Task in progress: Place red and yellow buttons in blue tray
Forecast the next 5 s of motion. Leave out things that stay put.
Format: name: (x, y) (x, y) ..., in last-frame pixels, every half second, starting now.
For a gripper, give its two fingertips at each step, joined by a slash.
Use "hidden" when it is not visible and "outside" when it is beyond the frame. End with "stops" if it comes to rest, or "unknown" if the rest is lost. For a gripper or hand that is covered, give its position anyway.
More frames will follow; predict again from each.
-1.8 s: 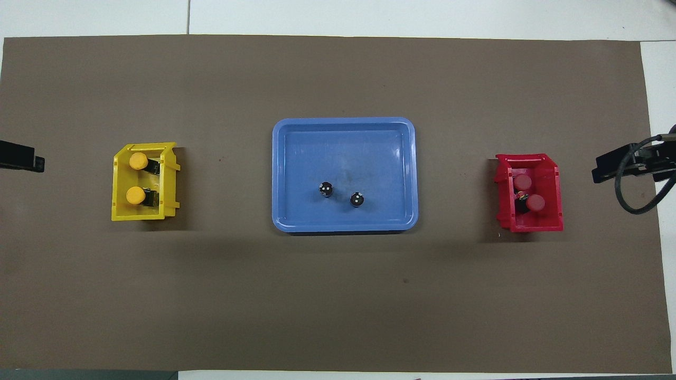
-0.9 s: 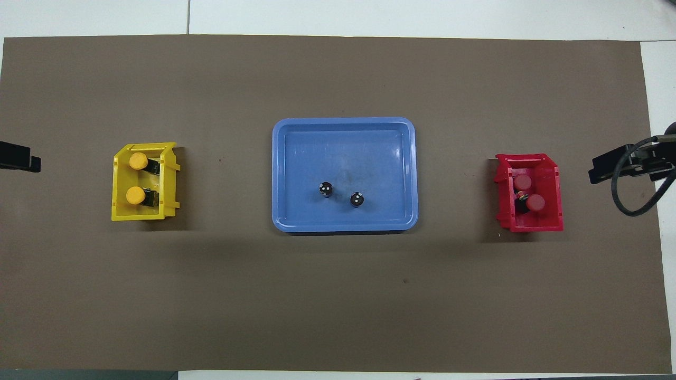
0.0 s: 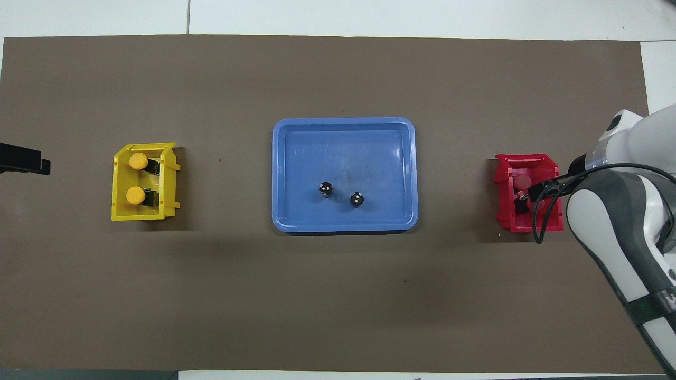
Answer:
yellow push button: (140, 196) (140, 196) (140, 196) (140, 196) (140, 196) (137, 193) (119, 178) (120, 165) (151, 160) (164, 157) (196, 153)
robot's left gripper: (41, 166)/outside (89, 174)/(39, 176) (132, 178)/(93, 179) (150, 186)/(122, 187) (151, 194)/(124, 196) (145, 192)/(128, 193) (114, 172)/(93, 174) (135, 157)/(114, 160) (156, 150)/(136, 154) (168, 149)/(148, 153) (178, 144)/(159, 149)
robot's right gripper: (566, 188)/(533, 196) (552, 196)/(524, 203) (545, 199)/(520, 207) (543, 201)/(520, 210) (543, 204)/(528, 210) (562, 194)/(545, 201) (485, 164)/(465, 166) (377, 146)/(359, 144) (360, 141)/(343, 139) (361, 145)/(344, 143) (380, 136)/(343, 134)

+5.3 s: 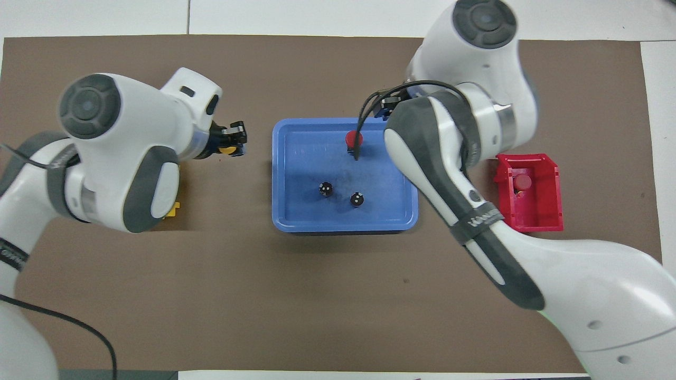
yellow push button: (231, 149) (318, 155) hidden hidden (327, 151) stops
red push button: (522, 184) (522, 184) (522, 184) (522, 184) (522, 184) (522, 184) (522, 184) (522, 184) (523, 184) (527, 183) (531, 168)
robot's left gripper: (239, 140)/(221, 146) (320, 146)/(303, 151) (333, 147)/(316, 151) (340, 146)/(310, 153) (323, 127)/(288, 137) (221, 122)/(182, 131) (160, 142)/(125, 148) (152, 149)/(120, 154) (152, 152)/(121, 157) (148, 153)/(119, 158) (146, 156)/(128, 159)
robot's right gripper: (427, 109)/(387, 115) (520, 119)/(487, 144) (538, 140)/(518, 173) (543, 161)/(531, 197) (534, 168)/(524, 203) (527, 165)/(519, 201) (527, 167)/(519, 202) (525, 171)/(519, 199) (522, 177)/(518, 194) (533, 175)/(529, 192) (551, 162)/(544, 179)

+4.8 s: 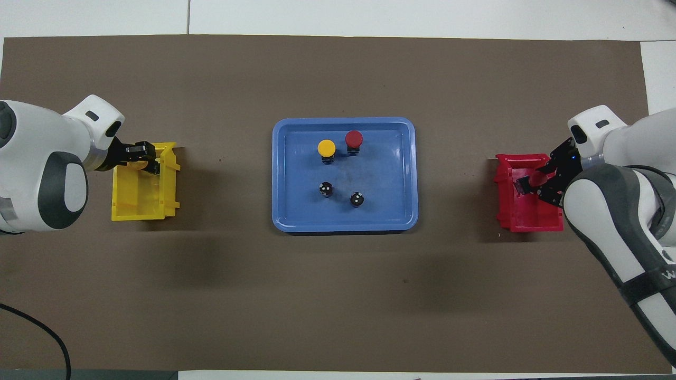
yellow push button: (144, 163) (144, 162) (144, 146) (167, 133) (274, 142) (295, 145) stops
red push button: (530, 182) (531, 152) (456, 145) (395, 140) (393, 144) stops
robot's left gripper: (149, 155)/(123, 159) (146, 155)/(128, 158) (113, 129)/(92, 133) (167, 119)/(147, 124) (279, 132)/(261, 138) (299, 136)/(283, 142) (301, 135)/(278, 143) (293, 125)/(253, 138) (181, 136)/(130, 142) (111, 145)/(59, 151) (89, 150)/(35, 155)
robot's right gripper: (540, 172)/(535, 189) (546, 145)/(535, 161) (437, 134)/(424, 148) (402, 134)/(391, 147) (400, 139)/(389, 151) (406, 134)/(384, 160) (446, 123)/(417, 154) (538, 126)/(501, 154) (623, 157)/(572, 171) (666, 162)/(610, 165) outside/(620, 177)

